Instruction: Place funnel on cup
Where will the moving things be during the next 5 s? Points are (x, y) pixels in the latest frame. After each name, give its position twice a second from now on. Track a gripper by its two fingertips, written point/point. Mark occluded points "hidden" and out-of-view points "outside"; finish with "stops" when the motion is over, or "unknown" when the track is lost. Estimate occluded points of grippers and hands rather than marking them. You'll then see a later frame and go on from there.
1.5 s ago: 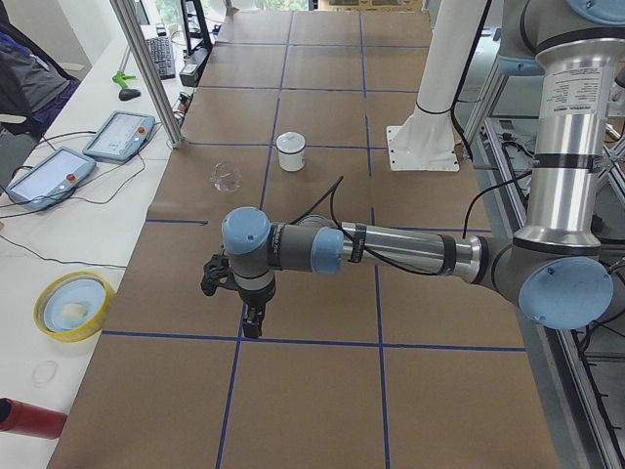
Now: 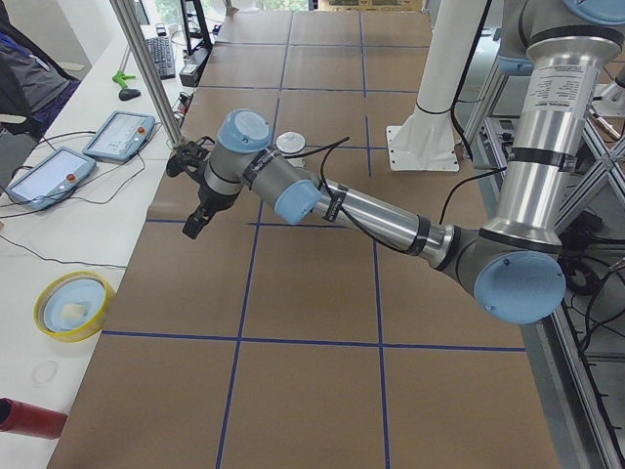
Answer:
white round lid: (290, 142) (290, 142) (290, 142) (290, 142) (290, 142) (290, 142) (290, 140) (290, 136) (290, 132) (298, 140) (308, 150)
robot's left gripper: (192, 238)/(215, 213) (229, 167)/(242, 145) (279, 127)/(278, 109) (291, 136)/(287, 121) (293, 141)/(290, 126) (290, 142)/(287, 127) (290, 145)/(287, 130) (289, 143)/(287, 133) (289, 135)/(288, 129) (291, 121)/(290, 115) (306, 143)/(305, 137)

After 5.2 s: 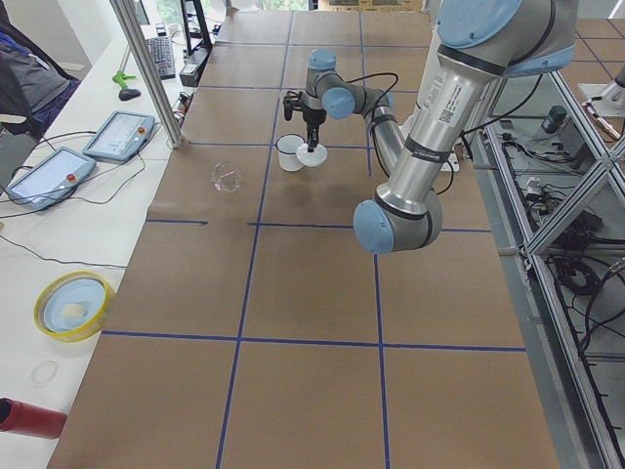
white round lid: (311, 154) (325, 176) (327, 180) (328, 181) (329, 183) (329, 183) (329, 183) hidden hidden hidden hidden
clear funnel: (226, 177) (226, 177) (226, 177) (226, 177) (226, 177) (226, 177) (226, 177) (226, 177) (226, 177) (227, 172) (230, 157)
robot's left gripper: (311, 156)/(311, 149) (323, 177)/(322, 170) (328, 180)/(327, 173) (328, 180)/(327, 173) (317, 166)/(316, 148) (280, 145)/(272, 123) (256, 158)/(243, 135) (236, 174)/(221, 154) (222, 177)/(208, 161) (218, 173)/(208, 161) (213, 167)/(212, 165)

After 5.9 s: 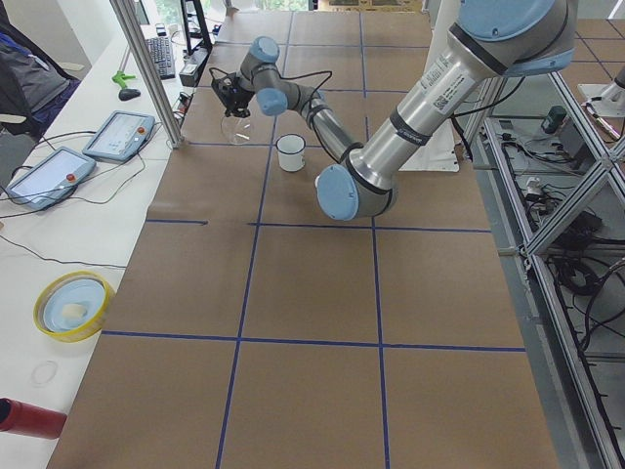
clear funnel: (236, 129) (259, 120) (276, 117) (282, 128) (288, 138) stops
robot's left gripper: (228, 117)/(228, 116) (253, 93)/(253, 92) (277, 115)/(277, 115) (282, 127)/(281, 126) (283, 131)/(282, 131) (283, 133)/(282, 132) (285, 128)/(281, 120) (259, 139)/(263, 123) (212, 215)/(231, 196) (247, 333)/(263, 300) (268, 359)/(280, 322)

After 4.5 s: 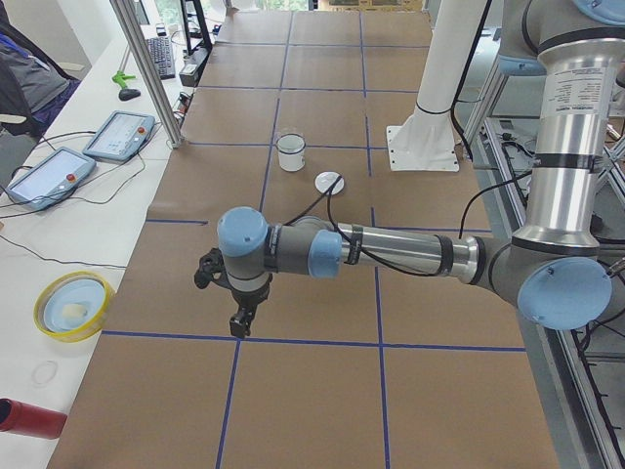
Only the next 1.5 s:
robot's left gripper: (246, 332)/(263, 299) (268, 359)/(280, 322) (274, 360)/(285, 324) (273, 358)/(285, 322)

